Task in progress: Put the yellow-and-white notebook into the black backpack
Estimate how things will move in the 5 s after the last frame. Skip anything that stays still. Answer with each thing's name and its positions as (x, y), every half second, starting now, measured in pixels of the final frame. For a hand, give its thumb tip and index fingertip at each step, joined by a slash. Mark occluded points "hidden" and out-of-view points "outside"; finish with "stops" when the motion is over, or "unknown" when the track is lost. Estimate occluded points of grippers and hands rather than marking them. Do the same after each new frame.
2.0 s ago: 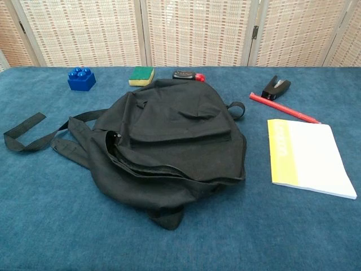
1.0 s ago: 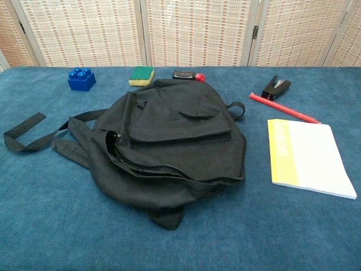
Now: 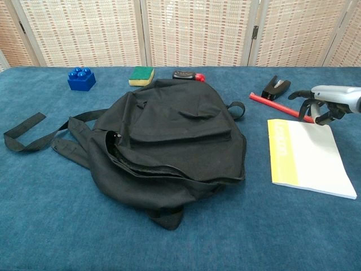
yellow-and-white notebook: (309, 157) (309, 157) (307, 168) (306, 181) (306, 181) (306, 181) (306, 181) (310, 171) (318, 155) (321, 150) (322, 150)
right hand: (314, 105)/(289, 98) (309, 106)/(284, 99) (298, 113)/(271, 106) (289, 129)/(255, 113) (286, 186)/(245, 137) (279, 215)/(236, 157) (275, 223)/(235, 165) (293, 216)/(256, 161) (331, 192)/(298, 140) (344, 155)/(321, 112) (327, 111)/(301, 100)

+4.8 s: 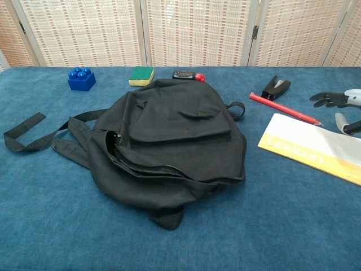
yellow-and-white notebook: (322, 150) (322, 150) (317, 153) (312, 165) (318, 180) (318, 180) (318, 180) (309, 175) (299, 166) stops
right hand: (338, 114)/(310, 99) (312, 107)/(288, 102) (300, 114)/(274, 110) (293, 129)/(262, 125) (308, 141)/(270, 128) (352, 159)/(317, 136) (360, 184)/(327, 146) (359, 188)/(317, 138) (340, 161)/(305, 113) (343, 160)/(310, 115) (344, 173)/(310, 135)

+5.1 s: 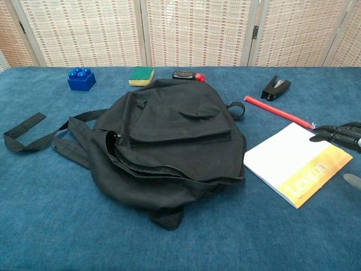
yellow-and-white notebook: (297, 164) (297, 164) (297, 164) (297, 164) (292, 155) (286, 144) (285, 140) (287, 139) (289, 139) (294, 123) (310, 63)
right hand: (344, 176)/(310, 139) (337, 185)/(303, 148) (332, 186)/(298, 149) (328, 184)/(292, 148) (318, 171)/(285, 135) (306, 153)/(271, 116) (300, 147)/(267, 123) (300, 146)/(280, 136) (302, 147)/(292, 143) (309, 117)/(303, 112) (330, 46)/(328, 40)

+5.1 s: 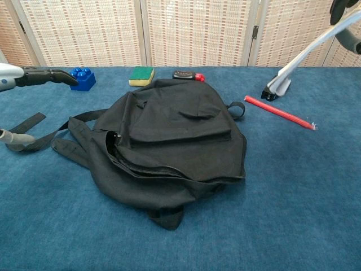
yellow-and-white notebook: (314, 49) (323, 17) (322, 26) (326, 33) (326, 37) (324, 35) (306, 44) (253, 71) (184, 99) (156, 130) (165, 153)
black backpack: (165, 147) (165, 147) (165, 147) (165, 147) (165, 147) (164, 144) (164, 137) (165, 131) stops
left hand: (34, 139)/(77, 84) (111, 154)/(161, 102) (146, 176)/(194, 134) (152, 175)/(178, 152) (157, 164)/(165, 148) (156, 134)/(153, 124) (157, 87)/(152, 77) (157, 71)/(154, 60) (158, 67)/(154, 57) (155, 67)/(152, 56) (153, 67)/(150, 56)
right hand: (335, 29)/(333, 24) outside (356, 0)/(355, 0) (356, 8)/(356, 0) (356, 11)/(356, 0) (360, 6)/(359, 0) (350, 5)/(345, 0) (290, 35)/(280, 20) (210, 82)/(204, 61) (184, 113)/(181, 96) (191, 140)/(187, 132)

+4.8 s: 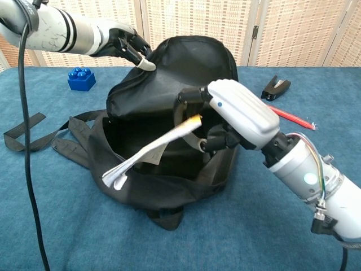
yellow-and-white notebook: (153, 149) (182, 158) (186, 144) (171, 155) (173, 147) (172, 138) (167, 138) (167, 141) (167, 144) (166, 145) hidden
black backpack: (165, 129) (165, 128) (165, 127) (164, 125) (164, 124) (164, 124) (164, 124) (164, 124) (164, 128) (164, 139) (165, 146)
left hand: (155, 68)/(151, 57) (152, 67)/(149, 56) (150, 65)/(147, 54) (147, 63)/(144, 51) (144, 60)/(141, 49) (143, 59)/(141, 48) (143, 58)/(141, 47) (142, 57)/(141, 47) (143, 59)/(144, 51) (143, 63)/(153, 53) (112, 61)/(125, 41)
right hand: (182, 133)/(178, 124) (203, 150)/(200, 143) (205, 140)/(201, 130) (194, 156)/(188, 150) (196, 150)/(190, 144) (192, 143)/(187, 136) (186, 144)/(177, 133) (194, 150)/(175, 119) (219, 151)/(189, 103) (270, 140)/(239, 88) (327, 114)/(303, 61)

